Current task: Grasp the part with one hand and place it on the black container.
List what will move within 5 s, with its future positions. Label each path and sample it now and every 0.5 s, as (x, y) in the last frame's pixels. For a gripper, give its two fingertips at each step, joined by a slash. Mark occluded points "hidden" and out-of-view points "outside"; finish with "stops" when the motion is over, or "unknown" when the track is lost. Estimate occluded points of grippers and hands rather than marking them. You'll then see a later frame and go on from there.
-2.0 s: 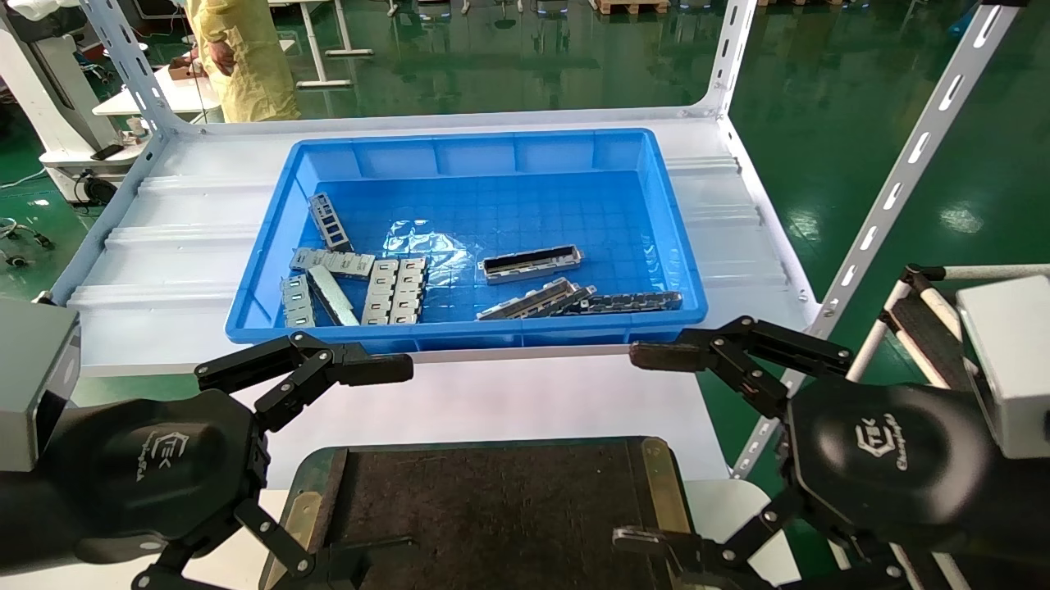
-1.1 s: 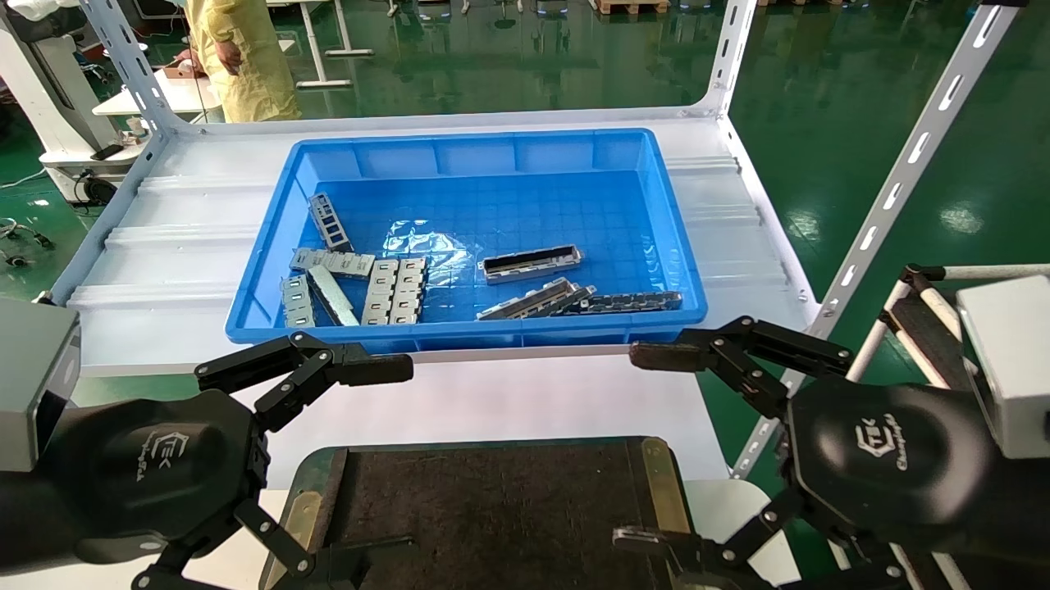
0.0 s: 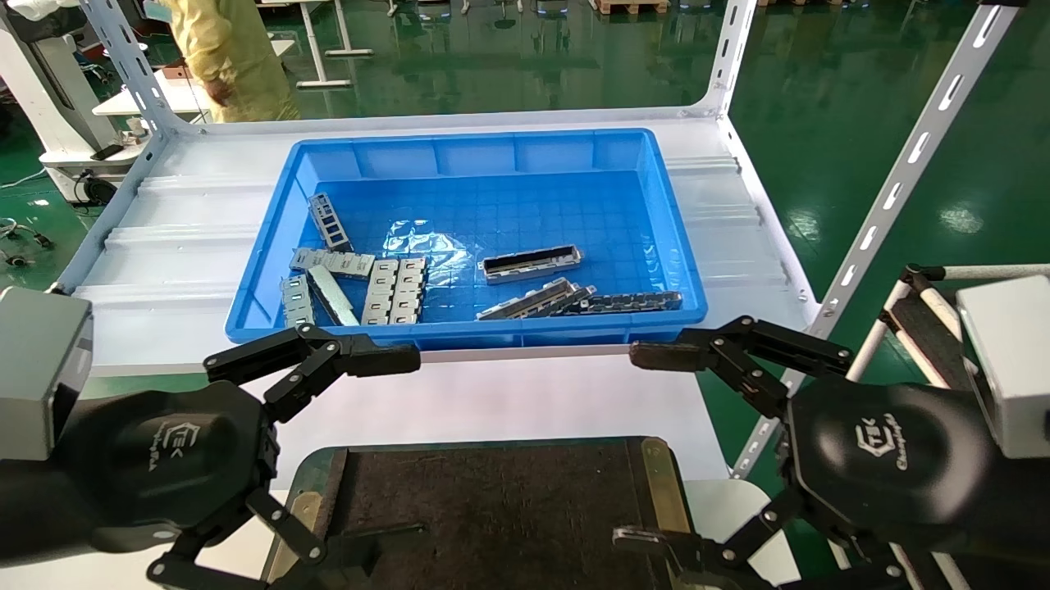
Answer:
silver metal bracket: (532, 262) (532, 262) (532, 262) (532, 262) (532, 262) (532, 262) (532, 262) (532, 262) (530, 257) (514, 247) (510, 220)
robot's left gripper: (416, 505)/(410, 369) (463, 397)/(441, 296) (502, 296)/(471, 221) (525, 248)/(489, 189) (530, 243)/(491, 196) (521, 256)/(481, 214) (526, 272)/(486, 231) (522, 276)/(483, 239) (514, 273)/(485, 247) (503, 267)/(489, 255) (506, 238)/(495, 229)
robot's right gripper: (684, 522)/(685, 379) (684, 522)/(685, 379) (684, 522)/(685, 379) (684, 522)/(685, 379) (684, 522)/(685, 379) (684, 522)/(685, 379) (684, 522)/(685, 379) (682, 519)/(683, 380) (670, 500)/(673, 392) (657, 466)/(659, 417) (655, 446)/(655, 434)

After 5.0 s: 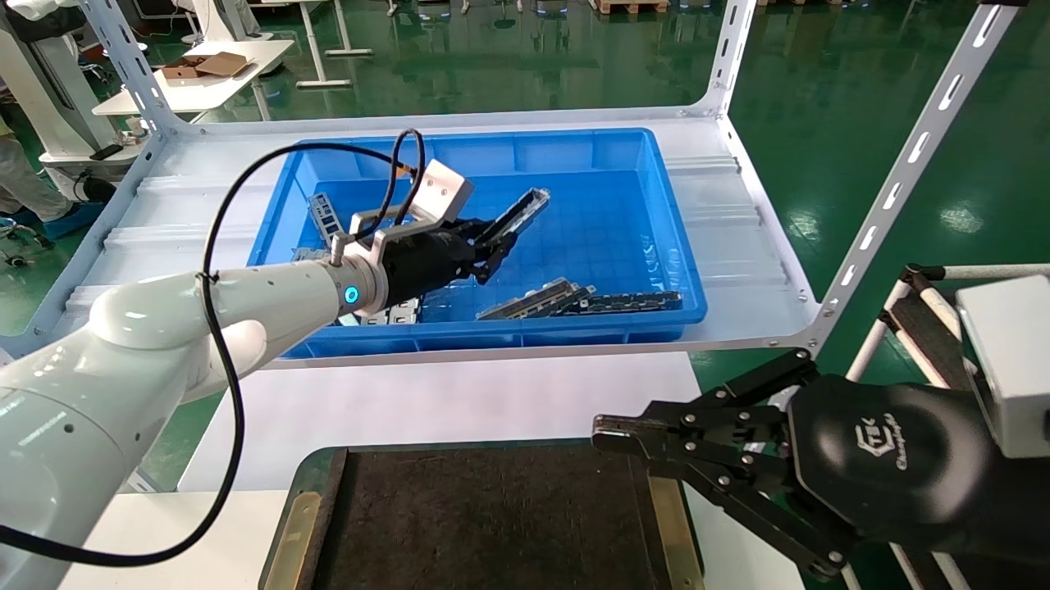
silver metal bracket: (510, 220) (578, 230) (603, 308) (598, 431) (591, 497) (580, 512) (568, 501) (559, 493) (554, 486) (551, 489) (548, 494)
robot's left gripper: (506, 238)/(495, 229) (559, 234)/(549, 223) (599, 320)/(591, 304) (599, 435)/(591, 419) (581, 521)/(570, 507) (583, 545)/(570, 536) (575, 521)/(561, 518) (562, 503)/(548, 504) (557, 501)/(543, 502) (551, 507)/(539, 509) (549, 510)/(536, 512)

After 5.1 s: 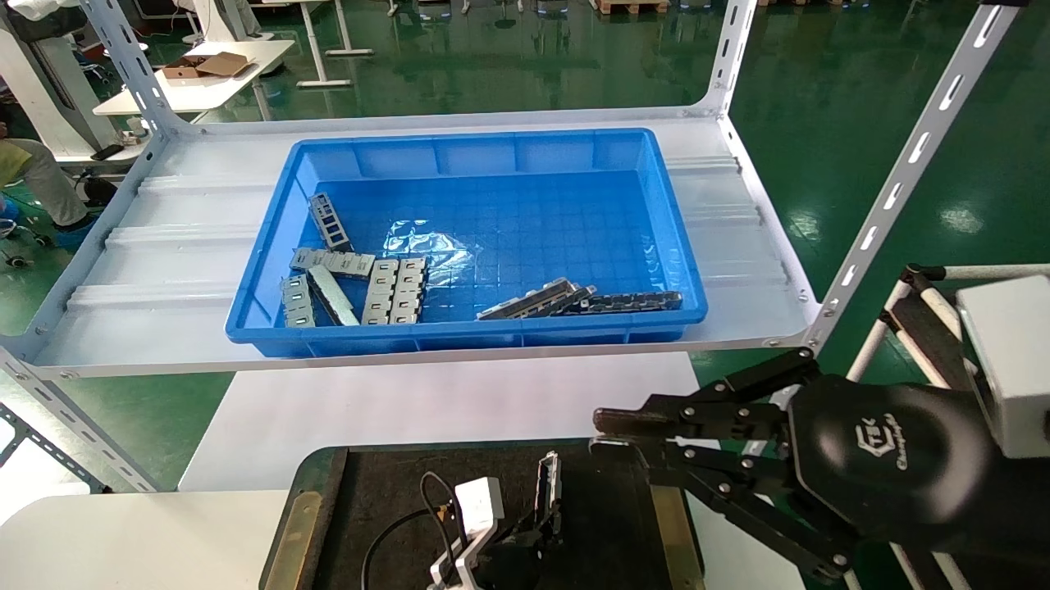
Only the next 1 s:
robot's left gripper: (549, 510)/(536, 512) (561, 493)/(537, 494) (573, 481)/(530, 465)
robot's right gripper: (655, 445)/(655, 435) (657, 463)/(658, 419) (668, 497)/(671, 394)

